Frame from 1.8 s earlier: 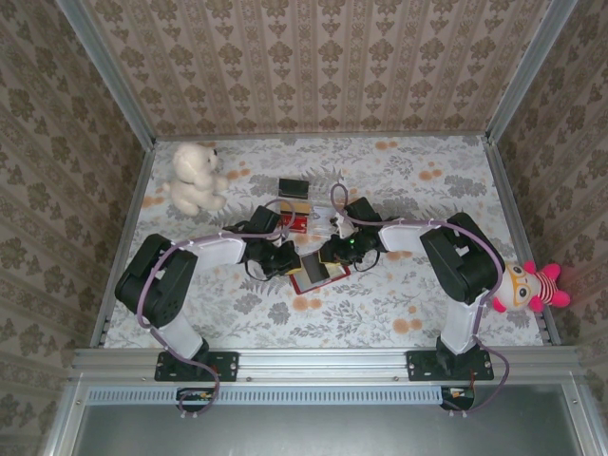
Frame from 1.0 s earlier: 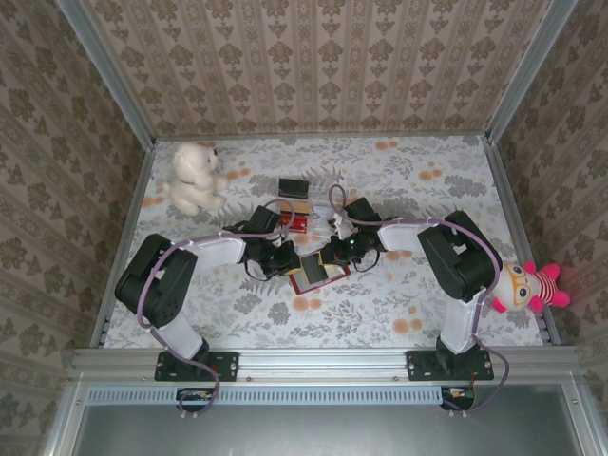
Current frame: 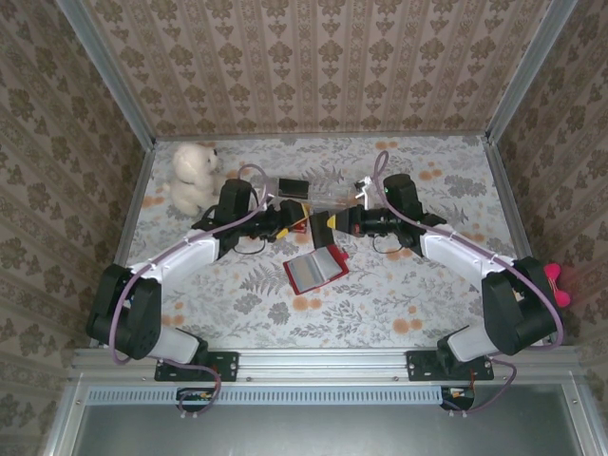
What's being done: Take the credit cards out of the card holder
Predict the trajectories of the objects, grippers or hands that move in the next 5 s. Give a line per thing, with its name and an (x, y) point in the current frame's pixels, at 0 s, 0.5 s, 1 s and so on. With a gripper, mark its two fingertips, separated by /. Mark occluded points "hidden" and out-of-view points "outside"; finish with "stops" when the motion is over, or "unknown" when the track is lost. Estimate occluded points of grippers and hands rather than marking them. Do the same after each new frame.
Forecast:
black credit card: (321, 229) (313, 207) (309, 200) (306, 193) (301, 183) (297, 179) (295, 179) (295, 180) (296, 180) (296, 183) (295, 186)
robot's left gripper: (293, 227)/(306, 215) (314, 197)/(315, 196) (310, 189)/(310, 189) (290, 188)/(294, 182) (238, 207)/(258, 188) (229, 218)/(252, 201) (229, 220)/(253, 203) (230, 223)/(254, 206) (231, 226)/(254, 209) stops
robot's right gripper: (329, 224)/(329, 224) (322, 203)/(322, 204) (311, 200)/(313, 202) (310, 195)/(310, 195) (304, 178)/(304, 178) (298, 173)/(298, 173) (300, 181)/(300, 181) (300, 180)/(300, 180) (299, 176)/(299, 176) (302, 181)/(303, 178) (300, 181)/(305, 173)

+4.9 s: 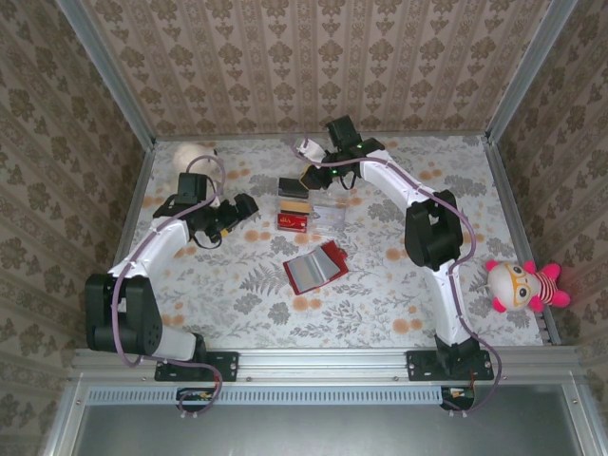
robot's left gripper: (231, 228)/(254, 211) (245, 237)/(271, 223) (278, 259)/(298, 247) (285, 269)/(301, 259) (290, 268)/(301, 261) (293, 271)/(303, 265) (294, 270)/(302, 265) (303, 264)/(311, 259) (310, 260)/(317, 255) (313, 259)/(322, 253) (300, 260)/(309, 253)
robot's right gripper: (301, 181)/(304, 177) (315, 171)/(331, 162) (336, 227)/(355, 223) (321, 260)/(335, 257) (327, 268)/(336, 266) (329, 269)/(337, 267) (329, 270)/(337, 268) (329, 269)/(336, 268) (329, 261)/(336, 260) (329, 252)/(338, 252) (330, 252)/(337, 252)

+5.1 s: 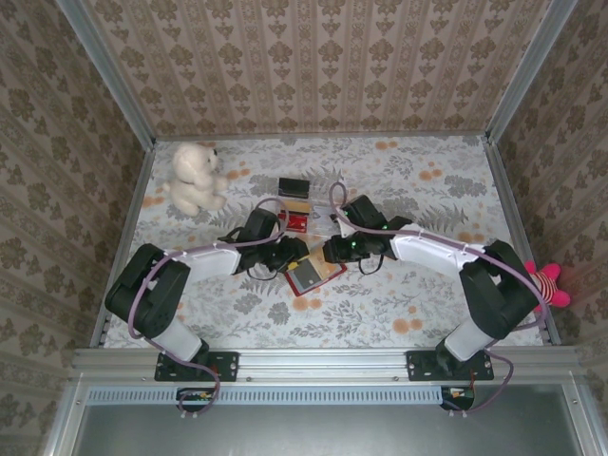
orange credit card: (324, 263) (327, 264) (328, 265) (330, 266) (332, 267) (331, 268) (329, 269) (327, 269) (323, 268) (305, 261) (293, 238)
robot's left gripper: (300, 261)/(308, 255) (309, 262)/(315, 258) (304, 266)/(310, 261) (304, 264)/(311, 261) (314, 256)/(319, 253) (314, 262)/(319, 259) (312, 268)/(318, 265) (313, 268)/(318, 265) (313, 263)/(314, 263) (298, 260)/(298, 260) (284, 234)/(284, 234)
robot's right gripper: (325, 256)/(332, 255) (327, 260)/(333, 260) (329, 262)/(336, 262) (333, 261)/(339, 262) (335, 267)/(341, 269) (337, 265)/(342, 267) (333, 267)/(337, 269) (332, 267)/(337, 269) (333, 267)/(337, 269) (332, 265)/(338, 268) (318, 231)/(332, 238)

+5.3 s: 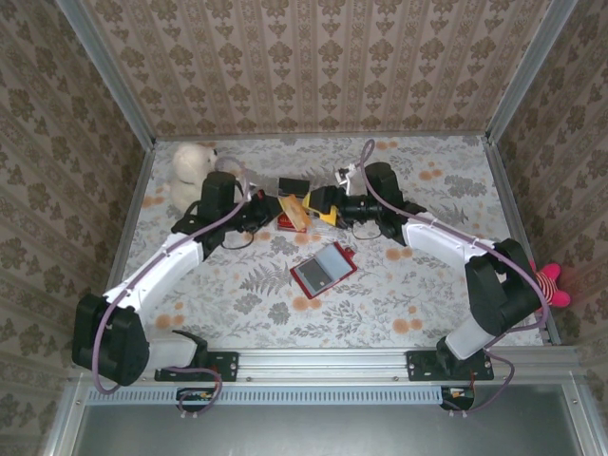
orange credit card: (295, 213) (289, 196) (285, 186) (280, 190) (292, 192) (295, 199) (290, 203) stops
robot's left gripper: (284, 208)/(284, 208) (276, 186)/(276, 186) (272, 185)/(272, 185) (259, 196)/(265, 188) (233, 233)/(250, 209) (229, 247)/(249, 224) (232, 249)/(252, 226) (234, 251)/(254, 228) (237, 248)/(257, 226) (247, 251)/(268, 231) (271, 264)/(295, 249)
robot's right gripper: (304, 204)/(315, 214) (298, 188)/(307, 201) (292, 184)/(295, 191) (292, 189)/(292, 189) (301, 190)/(301, 190) (302, 196)/(302, 196) (296, 202)/(296, 202) (299, 201)/(299, 201) (297, 203)/(298, 196) (302, 191)/(306, 180) (327, 196)/(346, 186)

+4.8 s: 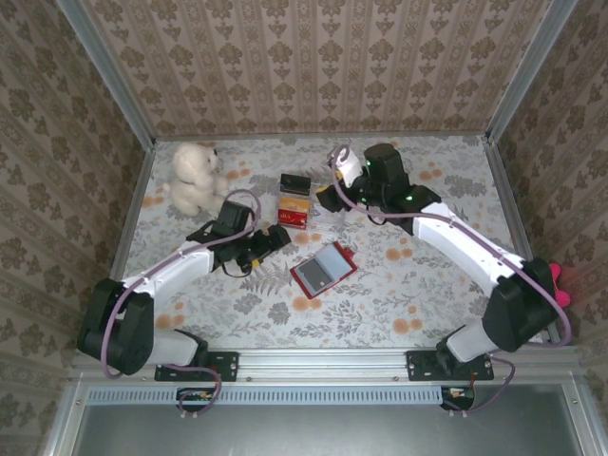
robot's left gripper: (262, 259)/(286, 243) (280, 267)/(301, 255) (285, 266)/(301, 256) (292, 270)/(304, 263) (296, 273)/(306, 267) (299, 279)/(307, 275) (300, 276)/(307, 273) (302, 277)/(308, 273) (306, 275)/(311, 272) (309, 272)/(313, 270) (310, 270)/(311, 269)
robot's right gripper: (318, 191)/(334, 176) (334, 232)/(349, 231) (326, 256)/(339, 255) (333, 262)/(344, 260) (338, 270)/(348, 272) stops

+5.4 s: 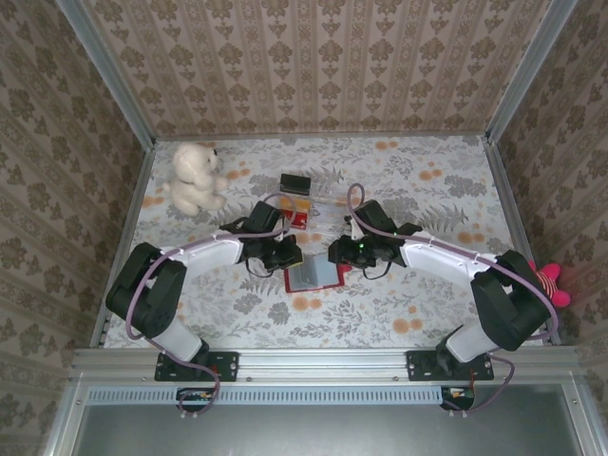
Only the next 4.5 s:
robot's left gripper: (300, 261)/(301, 261) (295, 260)/(302, 258) (309, 262)/(320, 258) (297, 258)/(310, 249) (297, 263)/(306, 257) (305, 265)/(312, 261) stops
robot's right gripper: (330, 258)/(340, 260) (322, 263)/(331, 264) (327, 262)/(336, 264) (328, 257)/(338, 257) (320, 265)/(324, 265) (326, 267)/(330, 267) stops

